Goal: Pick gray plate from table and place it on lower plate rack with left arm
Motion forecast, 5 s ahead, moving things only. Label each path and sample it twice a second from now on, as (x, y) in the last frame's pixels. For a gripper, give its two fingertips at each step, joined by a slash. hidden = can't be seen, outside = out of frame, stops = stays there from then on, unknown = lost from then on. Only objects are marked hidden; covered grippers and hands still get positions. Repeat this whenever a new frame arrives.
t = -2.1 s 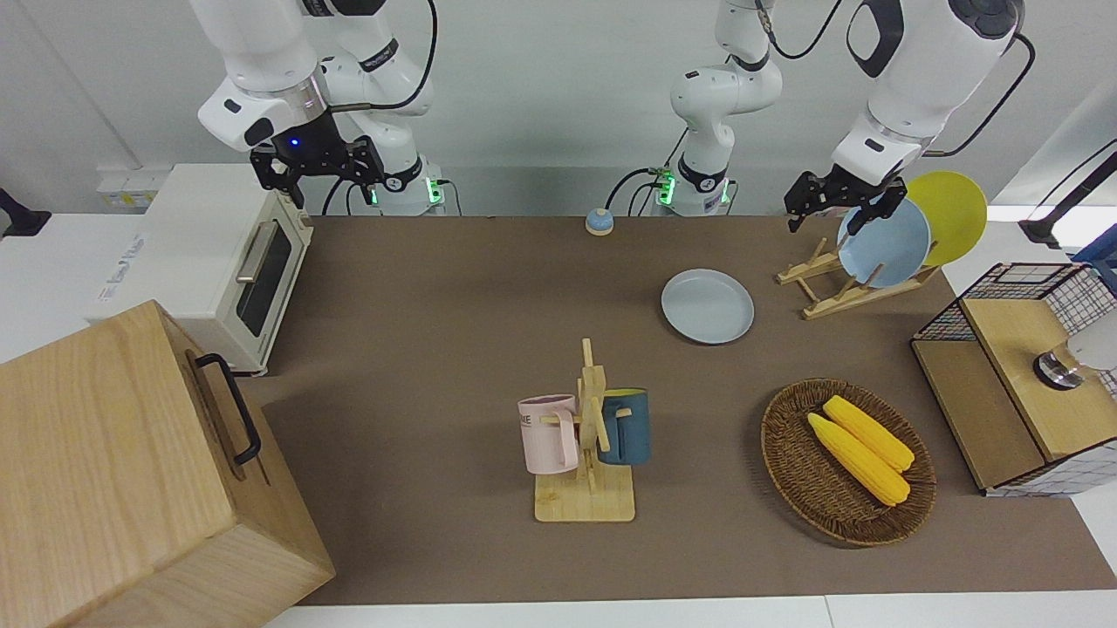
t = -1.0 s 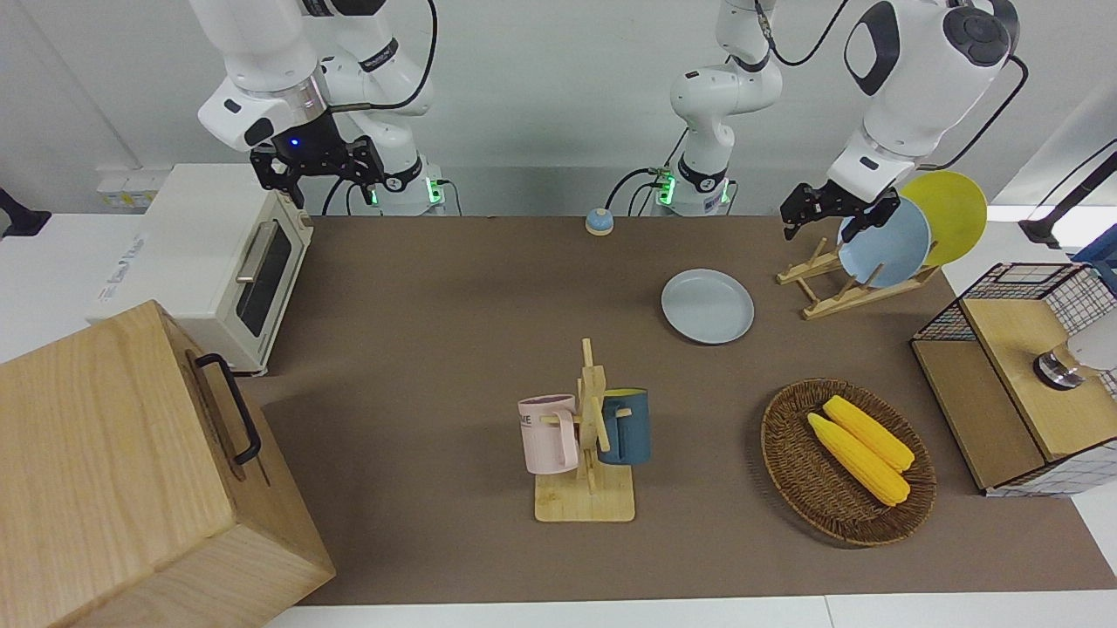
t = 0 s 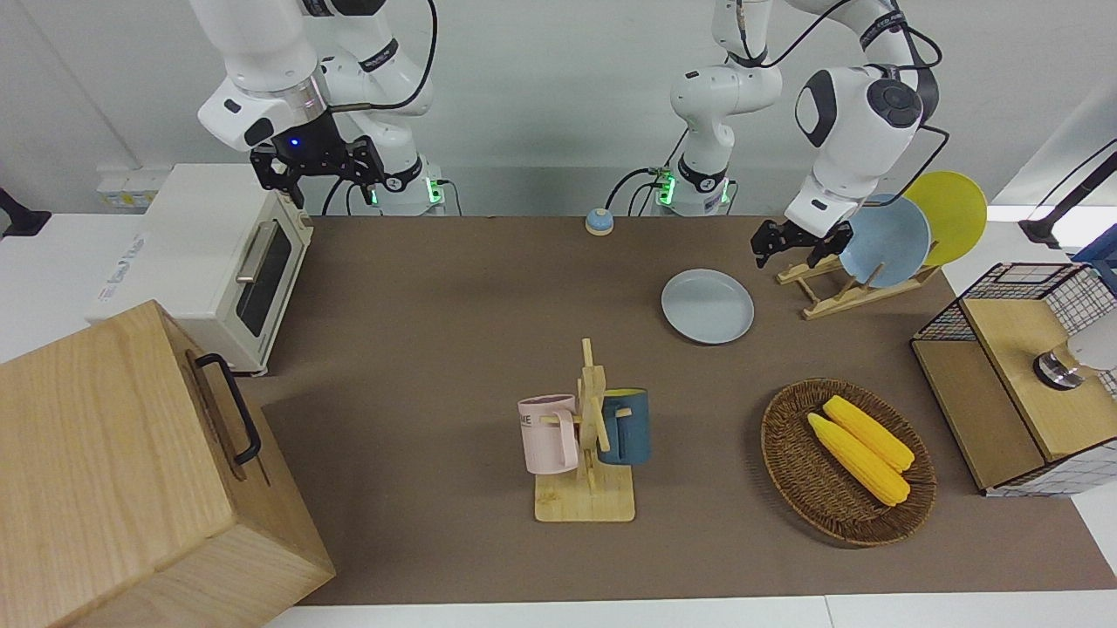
gray plate: (707, 305) (707, 305) (707, 305) (707, 305) (707, 305) (708, 306) (711, 310) (721, 299) (732, 281) (745, 264) (787, 256)
right gripper: (759, 265)/(812, 267) (746, 283)/(794, 282) (738, 297)/(782, 291) (733, 305)/(774, 300) (735, 309)/(761, 307) (743, 308)/(751, 307) (749, 306)/(756, 306) (764, 292)/(771, 292) (778, 273)/(785, 273) (793, 256)/(800, 256) (833, 244)/(840, 242)

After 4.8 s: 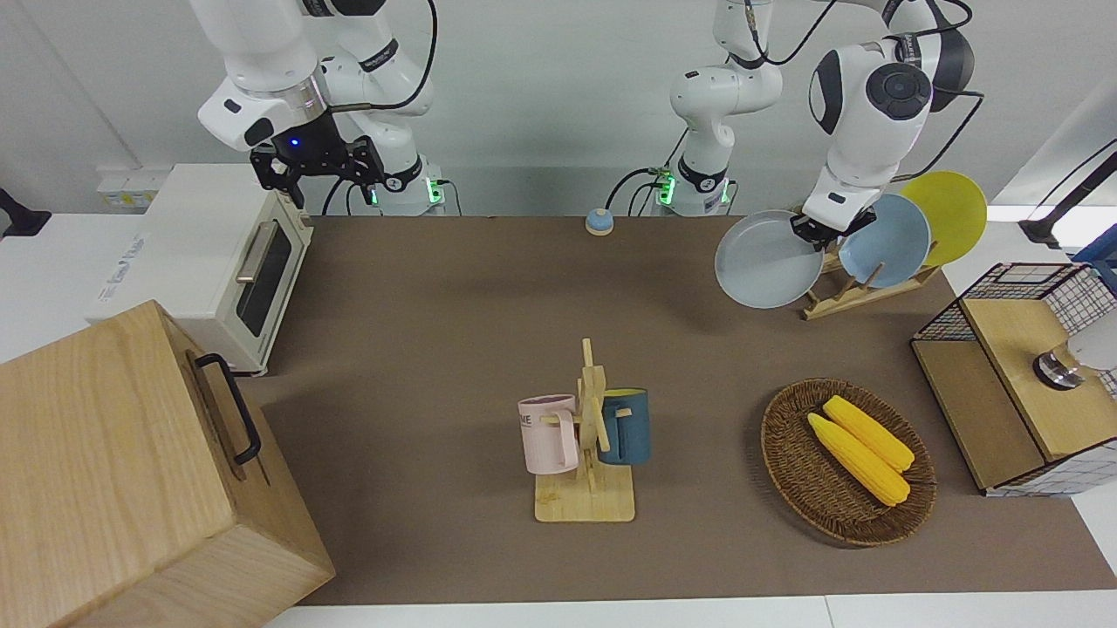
gray plate: (770, 258) (813, 253) (845, 248) (848, 249) (838, 254) (830, 260) stops
right gripper: (817, 249)/(824, 248) (857, 235)/(864, 233) (885, 223)/(892, 221) (883, 223)/(891, 221) (869, 226)/(876, 223) (862, 232)/(869, 228) (859, 238)/(876, 227) (852, 239)/(882, 223) (824, 245)/(880, 221) (795, 252)/(872, 224) (781, 254)/(843, 247)

